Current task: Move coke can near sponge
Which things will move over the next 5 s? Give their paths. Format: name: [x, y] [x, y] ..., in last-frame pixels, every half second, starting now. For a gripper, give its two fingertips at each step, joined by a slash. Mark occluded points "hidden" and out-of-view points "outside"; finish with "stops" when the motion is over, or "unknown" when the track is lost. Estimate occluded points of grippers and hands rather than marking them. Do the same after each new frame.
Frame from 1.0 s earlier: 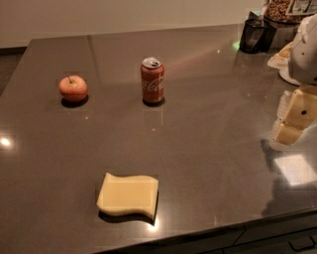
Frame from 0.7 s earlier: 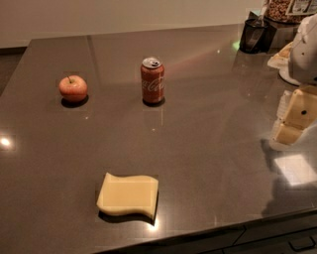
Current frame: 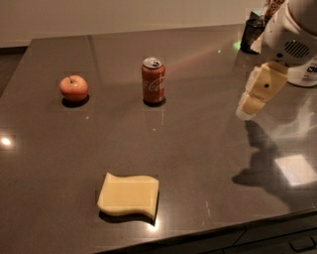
red coke can: [153, 81] [153, 81] [153, 81] [153, 81] [153, 81] [153, 81] [153, 80] [152, 81] [155, 83] [152, 97] [149, 112]
robot gripper: [243, 117]/[254, 48] [213, 101]/[234, 43] [189, 91]/[213, 40] [168, 89]/[191, 41] [156, 90]/[177, 44] [148, 89]/[165, 50] [146, 83]/[154, 61] [148, 83]/[152, 63] [151, 86]/[153, 63] [152, 102]/[147, 77] [152, 118]/[142, 91]

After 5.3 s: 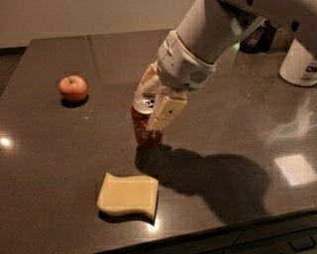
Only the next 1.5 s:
red coke can: [148, 121] [147, 128] [146, 134] [146, 138]
robot gripper: [153, 128]/[138, 101] [153, 134]/[136, 106] [153, 140]/[135, 112] [154, 144]/[134, 116]

